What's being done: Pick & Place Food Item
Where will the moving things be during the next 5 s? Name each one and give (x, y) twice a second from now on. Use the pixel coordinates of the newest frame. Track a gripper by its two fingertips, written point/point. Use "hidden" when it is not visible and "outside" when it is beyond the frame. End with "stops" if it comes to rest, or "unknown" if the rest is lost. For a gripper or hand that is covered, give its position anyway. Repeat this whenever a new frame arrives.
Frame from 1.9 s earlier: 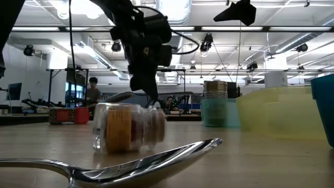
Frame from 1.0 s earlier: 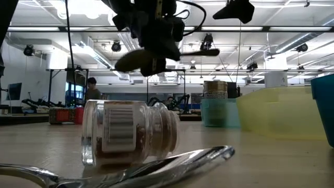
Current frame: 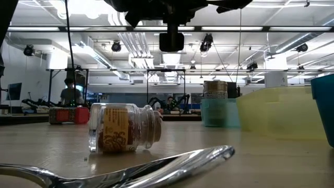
metal spoon: (185, 4) (186, 3) (189, 4) (190, 1) (190, 0) (192, 1) (195, 5) (199, 11) (217, 19) (254, 42) (284, 73)
robot's left gripper: (205, 1)/outside outside outside outside outside outside outside (205, 10)/outside outside outside outside
robot's right gripper: outside/(218, 12) (221, 5)/(218, 8) (223, 8)/(222, 9) (225, 10)/(221, 14) (224, 9)/(219, 14) (223, 8)/(218, 12) (222, 7)/(222, 7) (225, 5)/(225, 5) (252, 15)/(252, 15) (290, 26)/(290, 26) outside

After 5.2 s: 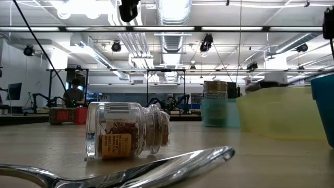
robot's left gripper: outside outside outside outside outside (152, 4)/outside (105, 62)/(111, 53) (96, 75)/(94, 72) (83, 79)/(80, 74) (83, 73)/(79, 72) (67, 92)/(59, 94)

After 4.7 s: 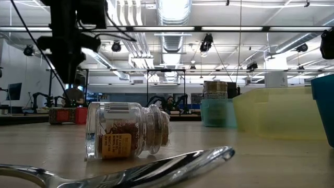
red spice tin: (69, 115) (69, 115) (69, 115) (69, 115) (69, 114) (72, 111) (73, 112) (74, 112) (72, 112) (75, 108) (95, 86)
robot's left gripper: (72, 83)/(67, 83) (70, 92)/(61, 94) (70, 93)/(60, 96) (76, 100)/(66, 107) (76, 109)/(66, 115) (78, 114)/(67, 120) (75, 119)/(68, 125) (78, 119)/(72, 124) (75, 120)/(71, 123) (73, 121)/(74, 121) (94, 100)/(97, 93)

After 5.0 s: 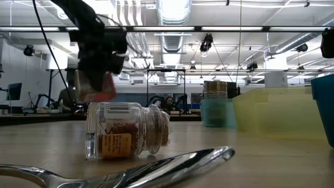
red spice tin: (95, 86) (120, 40) (137, 13) (140, 11) (138, 8) (136, 5) (136, 5) (137, 4) (140, 1) (142, 0) (143, 0)
yellow plastic container: (289, 113) (289, 113) (286, 113) (279, 113) (276, 113) stops
robot's left gripper: (94, 100)/(97, 93) (137, 45)/(137, 31) (148, 24)/(151, 5) (148, 25)/(153, 6) (146, 20)/outside (144, 17)/outside (144, 17)/outside (144, 16)/outside (148, 10)/outside (153, 10)/outside (156, 6)/outside
robot's right gripper: outside outside outside (292, 61)/(307, 87) (292, 43)/(303, 73) outside/(287, 20) outside/(270, 20) outside/(260, 5) outside/(244, 8) outside/(213, 9) outside/(178, 5)

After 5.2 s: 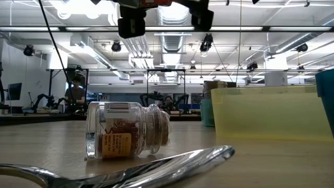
red spice tin: (145, 0) (146, 0) (146, 0) (154, 0) (178, 8) (218, 32) (247, 58) (241, 84) (230, 96) hidden hidden
robot's left gripper: (155, 4)/outside outside outside (154, 8)/outside (153, 14)/outside (149, 22)/outside (141, 21)/outside (134, 25)/outside (132, 25)/outside (121, 19)/outside (118, 20)/outside
robot's right gripper: outside outside/(157, 8) outside/(156, 1) outside outside/(186, 9) (218, 19)/(226, 33) (246, 49)/(257, 56) (235, 77)/(248, 79) (222, 91)/(234, 92) (219, 96)/(230, 94) (217, 100)/(229, 98)

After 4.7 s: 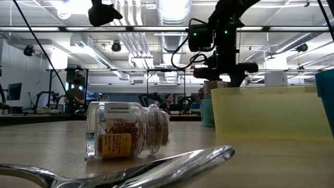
robot's left gripper: (121, 18)/outside (116, 22)/outside (109, 23)/outside (65, 24)/outside outside outside outside outside outside outside outside
robot's right gripper: (220, 98)/(231, 96) (215, 100)/(231, 98) (220, 99)/(238, 95) (229, 66)/(245, 67) (255, 26)/(264, 36) (269, 24)/(273, 34) outside/(290, 6) outside/(303, 4) outside/(299, 10) outside/(296, 9) outside/(296, 7)

